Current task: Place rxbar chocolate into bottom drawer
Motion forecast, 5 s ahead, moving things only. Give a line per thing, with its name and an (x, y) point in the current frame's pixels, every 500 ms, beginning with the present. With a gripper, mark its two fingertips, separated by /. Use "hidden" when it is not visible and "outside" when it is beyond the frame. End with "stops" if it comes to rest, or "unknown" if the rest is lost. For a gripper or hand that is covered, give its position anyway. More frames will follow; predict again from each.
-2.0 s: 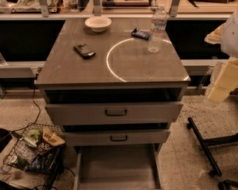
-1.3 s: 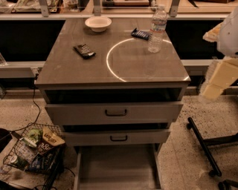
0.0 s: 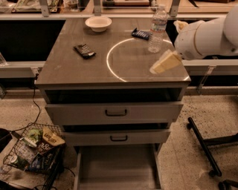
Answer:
robot gripper with cream fingers: (152, 71)/(175, 23) (146, 66)/(171, 21) (135, 64)/(160, 20) (120, 62)/(144, 22) (106, 62)/(129, 26) (92, 62)/(115, 30) (81, 58)/(105, 30) (79, 59)/(103, 35) (77, 61)/(101, 39) (76, 61)/(99, 43) (79, 59)/(95, 46)

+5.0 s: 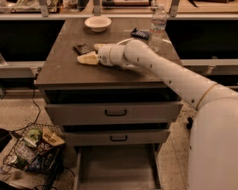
black rxbar chocolate bar: (84, 51) (84, 51) (83, 51) (81, 50) (77, 46) (81, 46) (97, 52) (121, 63) (136, 80) (145, 95) (148, 101)
robot gripper with cream fingers: (79, 59)/(95, 46) (80, 57)/(93, 47) (82, 56)/(91, 47) (81, 53)/(88, 46) (77, 49)/(84, 41) (82, 49)/(89, 39) (99, 58)/(105, 45) (123, 68)/(127, 55) (140, 85)/(142, 72) (150, 99)/(152, 88) (152, 104)/(154, 94)

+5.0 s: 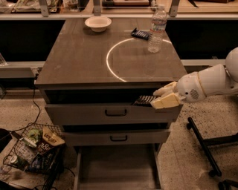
black rxbar chocolate bar: (148, 101) (153, 124) (153, 140) (150, 153) (144, 162) (144, 163) (145, 168) (144, 171) (141, 170) (137, 169) (137, 170)
robot gripper with cream fingers: (152, 104)/(154, 94) (159, 127)/(159, 115) (158, 143)/(158, 131) (154, 156)/(154, 145) (148, 166)/(148, 155) (148, 167)/(148, 157) (148, 171)/(149, 162) (147, 173)/(147, 165) (144, 172)/(144, 164) (141, 171)/(141, 164) (140, 172)/(140, 164)

